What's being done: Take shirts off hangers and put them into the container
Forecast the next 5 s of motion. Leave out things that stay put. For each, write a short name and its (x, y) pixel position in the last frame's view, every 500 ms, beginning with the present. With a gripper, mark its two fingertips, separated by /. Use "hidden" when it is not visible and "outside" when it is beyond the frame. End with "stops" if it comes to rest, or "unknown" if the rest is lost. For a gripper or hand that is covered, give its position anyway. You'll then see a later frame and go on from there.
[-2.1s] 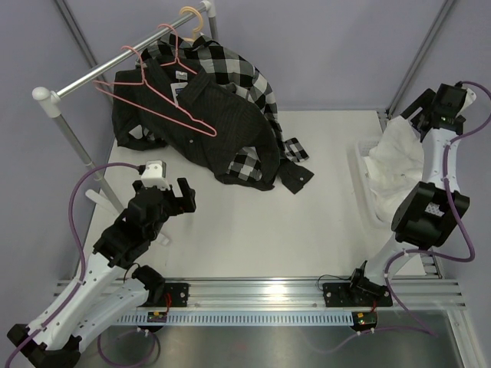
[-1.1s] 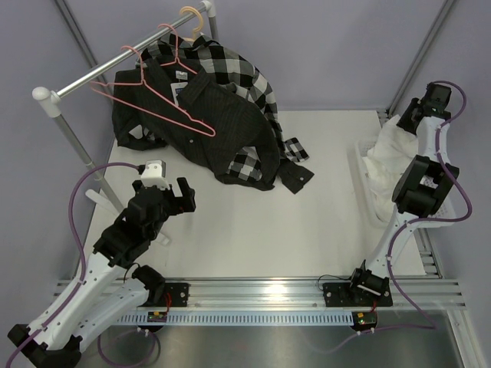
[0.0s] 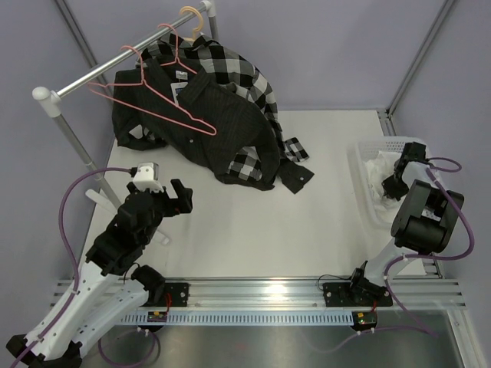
black pinstriped shirt: (209, 127) (209, 127) (209, 127) (209, 127) (209, 127) (209, 127) (208, 127) (215, 133) (222, 139) (230, 145) (252, 148)
pink wire hanger: (186, 79) (186, 79) (186, 79) (186, 79) (186, 79) (186, 79) (185, 80) (199, 90) (213, 102) (228, 113) (270, 122)
robot's left gripper: (163, 191)/(191, 189) (163, 191)/(191, 189) (159, 190)/(188, 188) (150, 190)/(179, 185) (150, 190)/(179, 185) (150, 190)/(179, 186) (150, 190)/(179, 186) (150, 190)/(179, 186) (150, 191)/(179, 186) (151, 191)/(180, 186) (173, 176)/(201, 177)
robot's right gripper: (389, 197)/(389, 197) (398, 176)/(407, 191) (336, 123)/(362, 129) (253, 86)/(272, 71) (227, 111)/(239, 95) (225, 110)/(233, 99) (219, 110)/(222, 106) (215, 108)/(215, 108) (231, 87)/(231, 87) (263, 132)/(263, 132) (302, 164)/(302, 164)

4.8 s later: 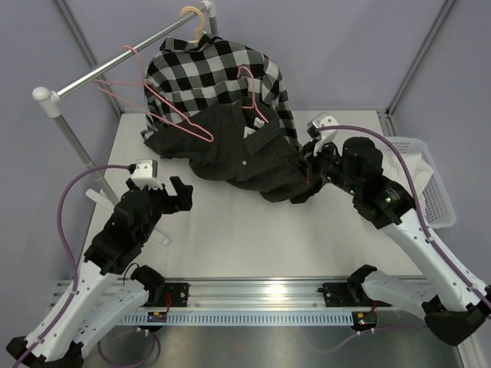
black pinstriped shirt: (242, 152) (272, 142) (281, 192) (276, 213) (278, 212) (281, 211) stops
pink wire hanger: (258, 129) (296, 108) (269, 142) (250, 173) (249, 170) (251, 168) (252, 165) (252, 164) (251, 163) (247, 164) (242, 165)
robot's left gripper: (163, 187)/(191, 186) (181, 160)/(208, 162) (186, 148)/(213, 152) (232, 136)/(258, 143) (240, 138)/(258, 140) (242, 134)/(242, 134) (246, 132)/(246, 132) (251, 130)/(252, 130) (248, 131)/(248, 131) (231, 134)/(232, 134) (228, 146)/(228, 146)
robot's right gripper: (291, 157)/(291, 157) (337, 156)/(337, 156) (305, 174)/(305, 174) (279, 196)/(279, 196) (279, 194)/(279, 194) (278, 190)/(290, 180) (304, 175)/(325, 164) (267, 175)/(283, 173) (260, 169)/(261, 169) (297, 173)/(297, 173) (323, 172)/(323, 172)

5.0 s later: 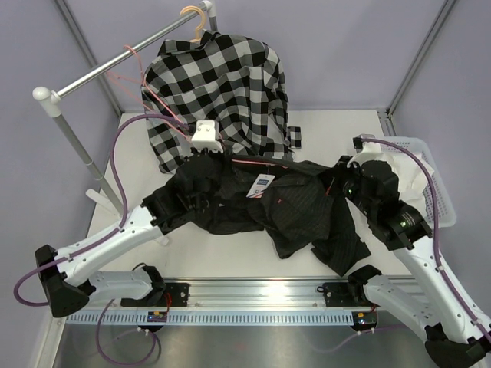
black pinstriped shirt: (281, 208) (280, 208) (279, 209) (276, 212) (276, 211) (275, 216) (271, 220) stops
pink wire hanger: (242, 165) (236, 167) (229, 170) (224, 178) (223, 176) (221, 185) (234, 182) (261, 167) (257, 163) (246, 177) (242, 186)
robot's left gripper: (228, 145)/(228, 145) (224, 148)/(224, 148) (215, 150)/(216, 150) (209, 162)/(210, 162) (205, 158)/(206, 158) (204, 170)/(205, 170) (216, 168)/(216, 168) (243, 146)/(244, 146) (234, 139)/(235, 139) (233, 153)/(233, 153) (237, 164)/(237, 164)
robot's right gripper: (322, 173)/(322, 173) (323, 171)/(323, 171) (318, 173)/(318, 173) (313, 175)/(313, 175) (306, 173)/(306, 173) (304, 177)/(304, 177) (301, 187)/(301, 187) (299, 191)/(299, 191) (313, 182)/(333, 184) (332, 183)/(356, 172) (309, 194)/(327, 181)

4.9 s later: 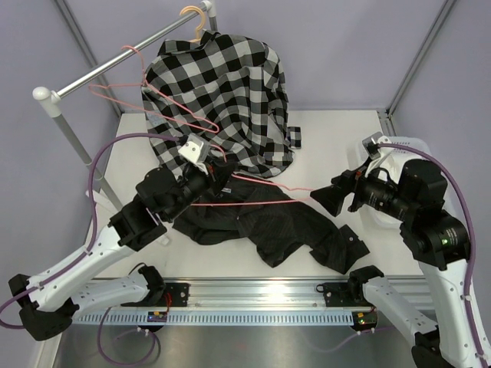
pink wire hanger: (242, 186) (242, 184) (245, 186) (249, 190) (240, 188) (220, 163) (184, 132) (155, 107) (134, 96) (134, 105) (134, 114)
robot's left gripper: (236, 162)/(237, 162) (236, 157)/(237, 157) (236, 159)/(237, 160) (218, 156)/(239, 166) (180, 165)/(209, 173) (153, 196)/(181, 198) (156, 202)/(184, 205) (166, 208)/(194, 211) stops
robot's right gripper: (311, 192)/(331, 179) (298, 199)/(312, 188) (295, 201)/(298, 199) (294, 204)/(295, 203) (291, 200)/(291, 200) (282, 177)/(282, 176) (249, 140)/(249, 139) (210, 115)/(210, 115) (184, 110)/(184, 110) (181, 139)/(187, 131) (216, 149)/(237, 128)

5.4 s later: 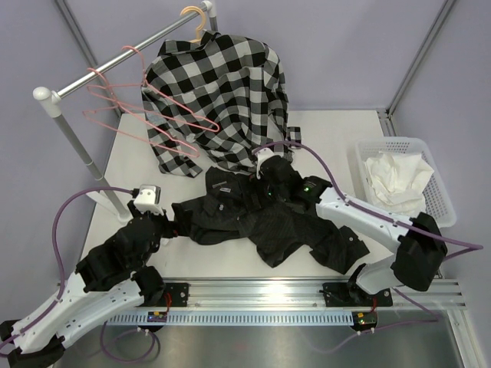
black pinstriped shirt: (269, 222) (269, 221) (268, 219) (293, 192) (360, 151) (429, 109) (447, 111) (438, 109) (432, 124) (414, 159) (404, 174)
pink wire hanger: (134, 122) (117, 117) (131, 123) (124, 119) stops
robot's right gripper: (243, 203)/(265, 192) (238, 215)/(261, 212) (251, 213)/(251, 213) (290, 150)/(290, 150) (391, 57)/(391, 57) outside outside (476, 27)/(476, 27) (452, 72)/(452, 72) (439, 141)/(439, 141) (426, 169)/(426, 169)

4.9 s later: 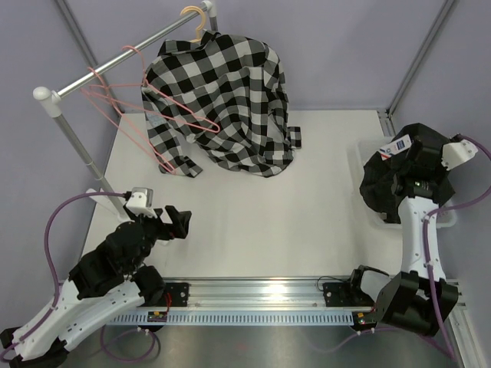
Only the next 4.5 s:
robot's right gripper: (428, 165)/(428, 165) (402, 185)/(402, 185) (393, 179)/(401, 193) (396, 156)/(409, 172) (356, 175)/(364, 185) (359, 182)/(369, 192) (369, 183)/(379, 195) (372, 190)/(382, 204) (388, 168)/(400, 184) (414, 131)/(426, 149)

